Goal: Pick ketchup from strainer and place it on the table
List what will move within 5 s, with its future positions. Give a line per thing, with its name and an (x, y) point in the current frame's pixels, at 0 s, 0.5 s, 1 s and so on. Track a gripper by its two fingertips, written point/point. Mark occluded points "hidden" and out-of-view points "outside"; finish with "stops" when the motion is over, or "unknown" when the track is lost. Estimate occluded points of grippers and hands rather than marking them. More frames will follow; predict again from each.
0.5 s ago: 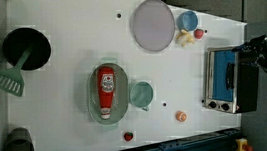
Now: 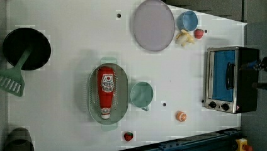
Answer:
red ketchup bottle: (106, 91) (106, 91) (106, 91) (106, 91) (106, 91) (106, 91) (110, 88) (127, 78) (143, 68) (169, 54) (201, 51)
robot gripper: (239, 69)/(252, 85) (190, 80)/(205, 93) (140, 91)/(158, 100) (96, 100)/(116, 106) (97, 96)/(115, 101) (97, 93)/(115, 95) (101, 87)/(118, 89) (116, 77)/(135, 80) (132, 66)/(152, 71) (157, 51)/(178, 56) (191, 49)/(209, 53)

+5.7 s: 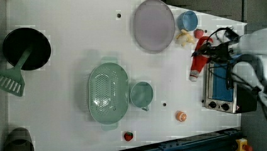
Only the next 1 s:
red ketchup bottle: (200, 57) (179, 72) (172, 78)
robot gripper: (192, 55)/(208, 59) (172, 70)/(186, 73) (166, 77)/(178, 79)

